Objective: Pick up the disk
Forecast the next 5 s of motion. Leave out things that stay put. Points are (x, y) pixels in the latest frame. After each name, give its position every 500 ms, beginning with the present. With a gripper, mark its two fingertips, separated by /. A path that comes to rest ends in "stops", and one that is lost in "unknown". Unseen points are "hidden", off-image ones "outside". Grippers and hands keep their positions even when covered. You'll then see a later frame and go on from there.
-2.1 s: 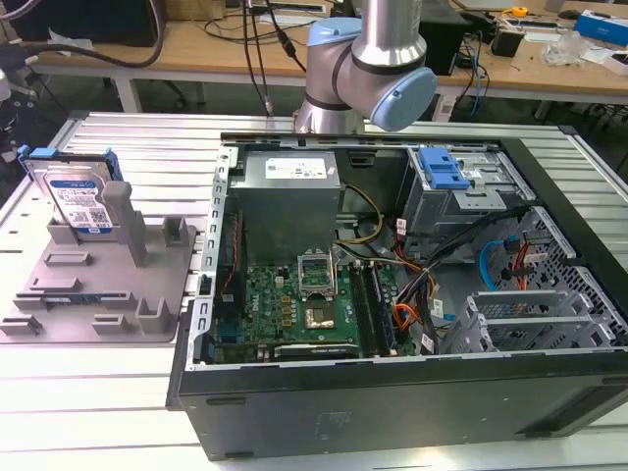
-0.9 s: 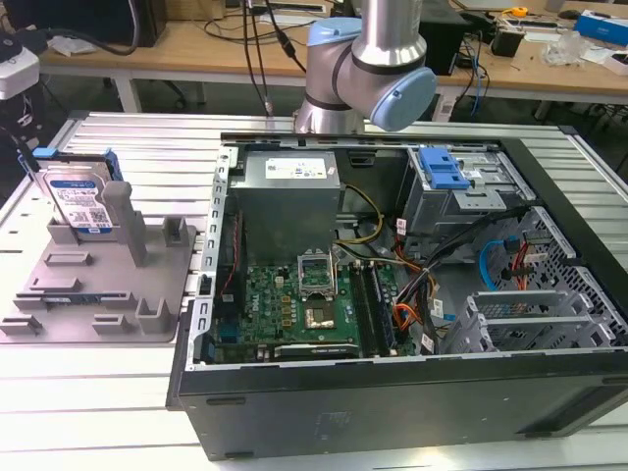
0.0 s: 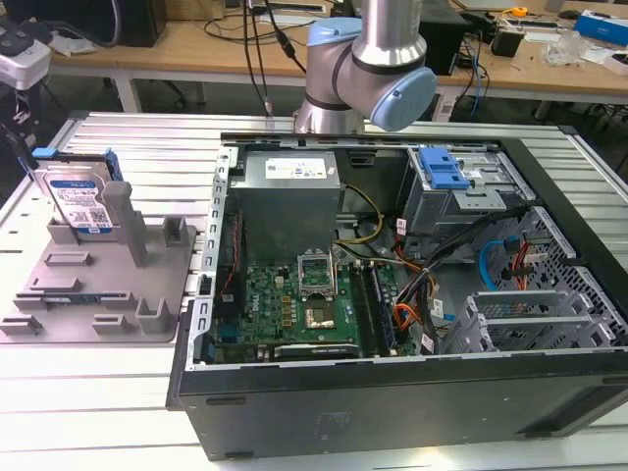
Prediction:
black two-finger gripper: (31, 180)/(35, 163) (31, 178)/(34, 162) (30, 177)/(33, 160) (28, 175)/(33, 158) (26, 174)/(32, 156) (25, 172)/(32, 154) (22, 168)/(31, 149) (16, 159)/(31, 139) (16, 155)/(34, 133) (21, 156)/(42, 132) (23, 156)/(44, 131)

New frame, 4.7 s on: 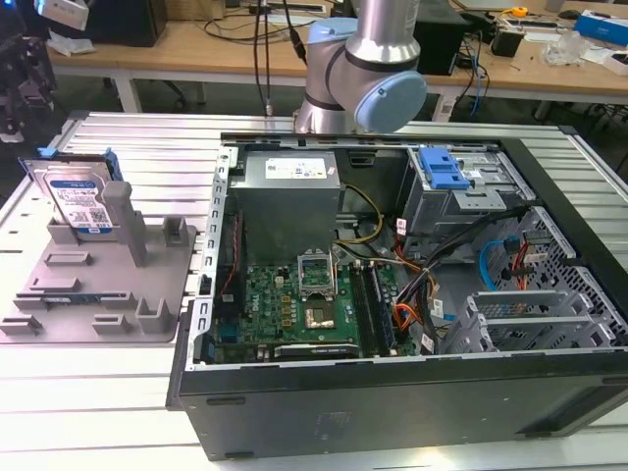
black two-finger gripper: (24, 156)/(45, 132) (22, 156)/(44, 130) (21, 155)/(42, 129) (21, 156)/(42, 128) (23, 159)/(43, 132) (25, 163)/(45, 135) (28, 167)/(48, 140) (33, 171)/(52, 145) (37, 176)/(55, 150) stops

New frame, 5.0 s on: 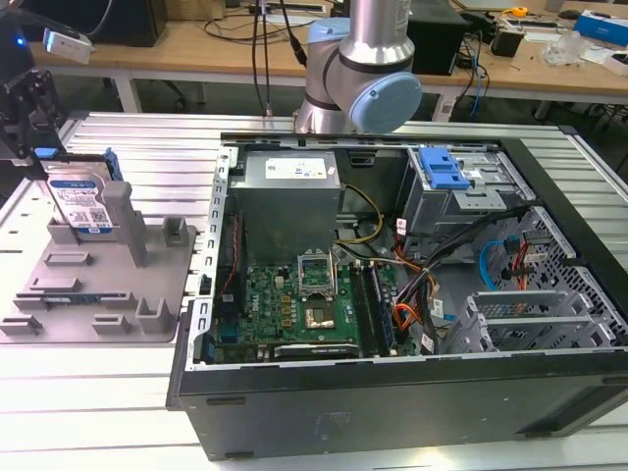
black two-finger gripper: (38, 180)/(57, 154) (40, 181)/(58, 157) (41, 183)/(57, 159) (42, 183)/(56, 161) (43, 183)/(54, 164) (44, 183)/(52, 166) stops

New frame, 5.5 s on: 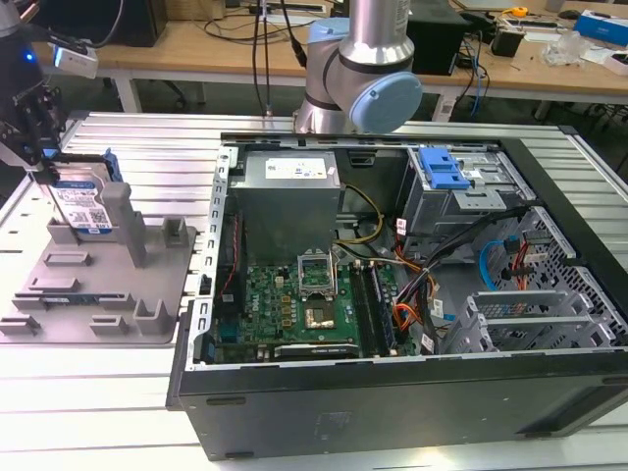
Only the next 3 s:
hard disk in blue caddy: (80, 195) (78, 188) (74, 178) (68, 163) (62, 148) (54, 127) (47, 108)
black two-finger gripper: (47, 184)/(53, 170) (42, 175)/(48, 162) (35, 163)/(41, 149) (26, 143)/(32, 130) (15, 124)/(23, 110) (6, 96)/(10, 81) (0, 71)/(0, 57)

